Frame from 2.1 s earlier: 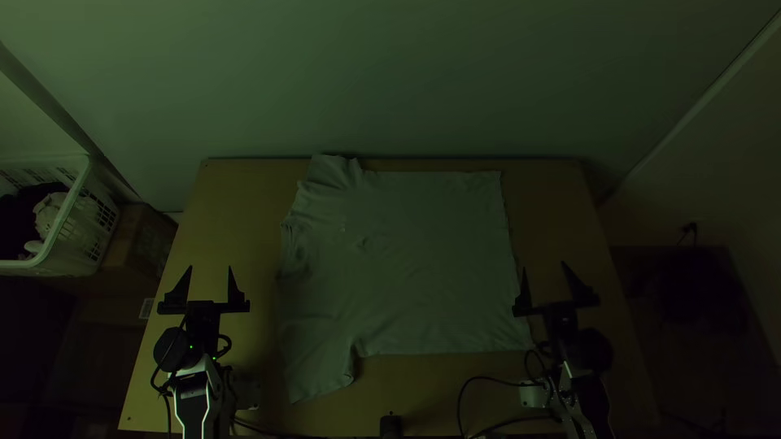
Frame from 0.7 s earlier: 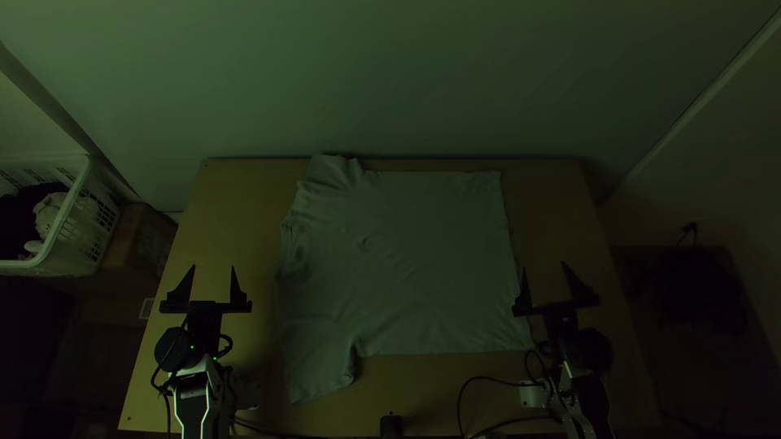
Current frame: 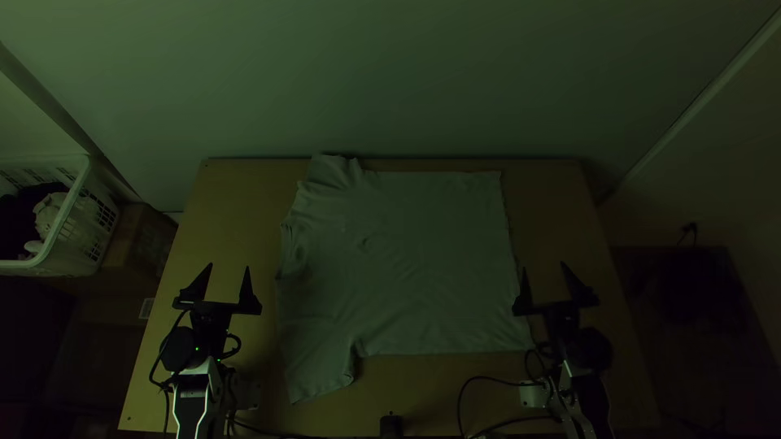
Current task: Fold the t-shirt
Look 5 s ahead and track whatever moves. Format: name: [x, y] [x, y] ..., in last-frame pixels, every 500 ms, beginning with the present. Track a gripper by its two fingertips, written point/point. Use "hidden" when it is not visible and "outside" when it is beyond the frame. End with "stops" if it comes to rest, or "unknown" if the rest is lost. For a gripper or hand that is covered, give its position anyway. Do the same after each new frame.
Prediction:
robot's left gripper: [213, 263]/[253, 268] [218, 263]/[258, 268] [215, 244]/[255, 251] [245, 187]/[281, 199] [278, 166]/[308, 177] [292, 168]/[319, 177] [295, 171]/[322, 179] [296, 176]/[322, 184] stops
robot's right gripper: [522, 267]/[562, 261] [527, 266]/[568, 262] [522, 246]/[563, 237] [499, 211]/[535, 198] [488, 191]/[519, 180] [476, 175]/[504, 166] [476, 176]/[502, 169] [475, 177]/[500, 171] stops

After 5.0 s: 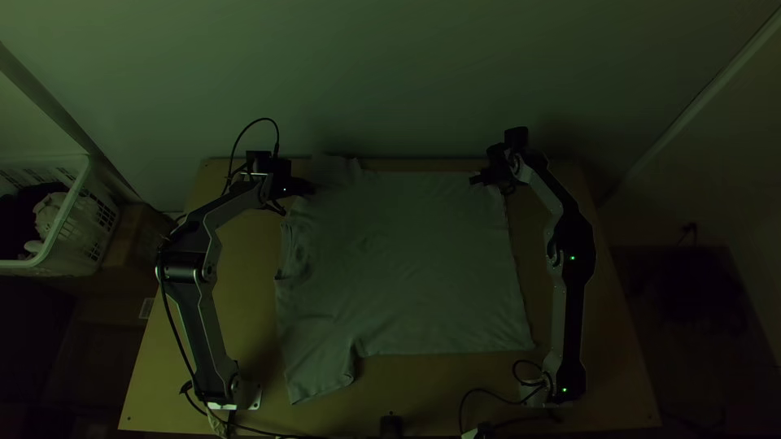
light grey t-shirt: [395, 271] [395, 272] [394, 278] [394, 287] stops
robot's left gripper: [296, 181]/[320, 185] [290, 170]/[314, 170] [286, 181]/[311, 182] [276, 202]/[301, 204] [282, 229]/[306, 231] [282, 238]/[306, 241] [278, 244]/[304, 250] [279, 276]/[304, 289] [283, 300]/[303, 323] [286, 315]/[300, 344] [286, 321]/[297, 352]
robot's right gripper: [470, 180]/[494, 173] [470, 179]/[495, 171] [474, 200]/[500, 190] [484, 218]/[511, 209] [483, 236]/[508, 228] [483, 238]/[508, 231] [489, 245]/[516, 236] [494, 286]/[521, 277] [497, 315]/[523, 302] [505, 334]/[529, 317] [507, 342]/[530, 322]

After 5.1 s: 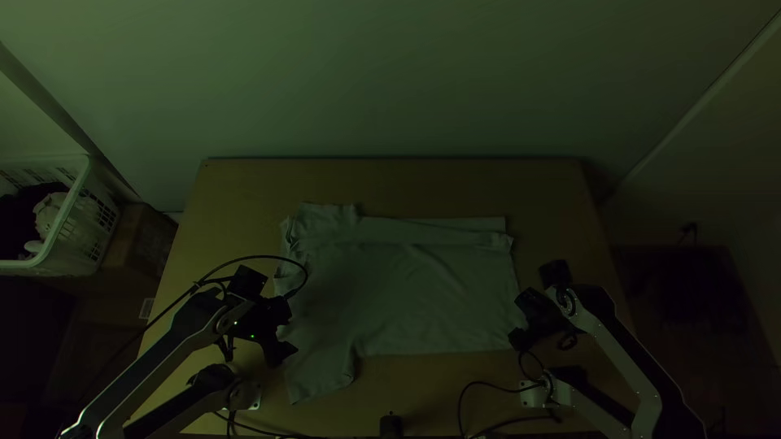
light grey t-shirt: [394, 293] [394, 293] [394, 292] [394, 292] [393, 285] [391, 268] [390, 254] [389, 247] stops
robot's left gripper: [285, 322]/[296, 353] [283, 316]/[295, 348] [286, 312]/[297, 344] [289, 310]/[300, 341] [285, 290]/[300, 318] [284, 261]/[301, 287] [282, 237]/[301, 258] [286, 217]/[306, 235] [290, 216]/[308, 232] stops
robot's right gripper: [507, 343]/[530, 322] [510, 344]/[532, 322] [509, 345]/[530, 322] [505, 345]/[525, 321] [505, 333]/[527, 311] [504, 300]/[527, 281] [499, 277]/[522, 260] [498, 255]/[521, 239] [495, 248]/[517, 234] [496, 246]/[519, 234] [500, 243]/[524, 233]

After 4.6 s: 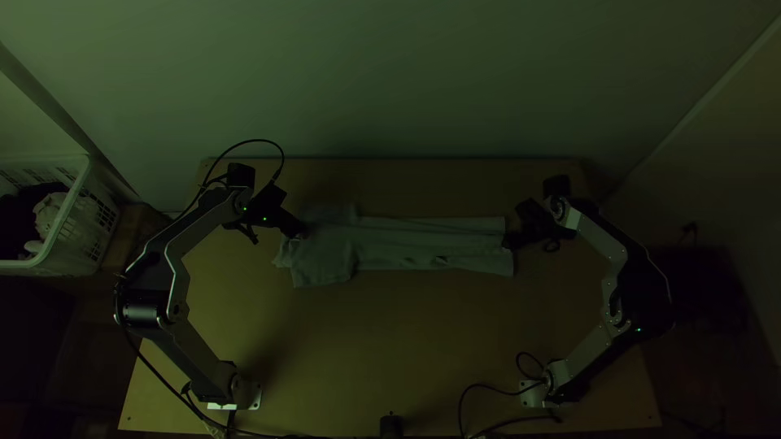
robot's left gripper: [289, 216]/[309, 230] [287, 215]/[308, 226] [275, 213]/[297, 222] [271, 225]/[291, 227] [274, 236]/[292, 235] [280, 240]/[297, 238] [290, 240]/[305, 236] [301, 237]/[317, 232] [302, 237]/[318, 230] [291, 234]/[308, 227] [287, 236]/[303, 228]

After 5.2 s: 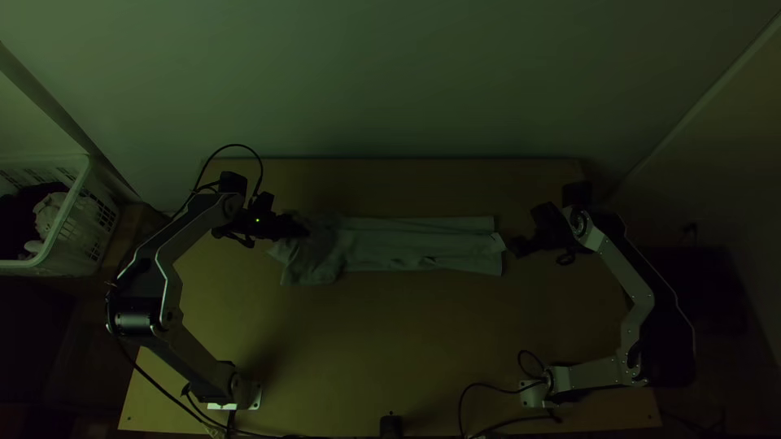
light grey t-shirt: [381, 245] [404, 240] [420, 240] [437, 240] [445, 240] stops
robot's left gripper: [301, 239]/[318, 232] [343, 219]/[361, 212] [381, 214]/[401, 207] [430, 218]/[451, 214] [456, 228]/[476, 225] [465, 224]/[483, 222] [467, 220]/[485, 217] [439, 201]/[464, 209] [370, 204]/[397, 217] [318, 208]/[348, 222] [286, 221]/[318, 233]
robot's right gripper: [506, 247]/[533, 237] [507, 253]/[534, 243] [516, 255]/[545, 248] [524, 258]/[554, 254] [529, 257]/[560, 254] [530, 257]/[561, 254] [529, 257]/[560, 255] [526, 254]/[557, 250] [508, 256]/[538, 247] [480, 248]/[507, 234] [439, 251]/[461, 232]

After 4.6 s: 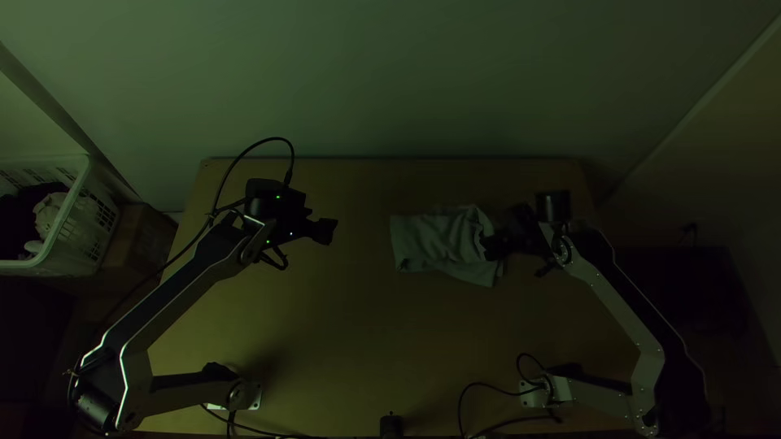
light grey t-shirt: [449, 244] [449, 245] [449, 245] [468, 238] [513, 228] [537, 221] [547, 218] stops
robot's left gripper: [310, 209]/[340, 222] [281, 223]/[314, 235] [262, 232]/[296, 241] [258, 232]/[292, 241] [256, 234]/[290, 242] [253, 235]/[287, 243] [243, 242]/[278, 249] [211, 262]/[251, 266] [190, 267]/[231, 265] [202, 265]/[243, 266] [213, 263]/[253, 267]
robot's right gripper: [473, 244]/[500, 228] [432, 254]/[454, 234] [414, 250]/[434, 229] [432, 246]/[452, 230] [498, 221]/[498, 221] [520, 212]/[545, 206] [526, 206]/[554, 200] [550, 214]/[590, 211] [547, 245]/[589, 245] [549, 259]/[591, 262] [546, 264]/[588, 266]

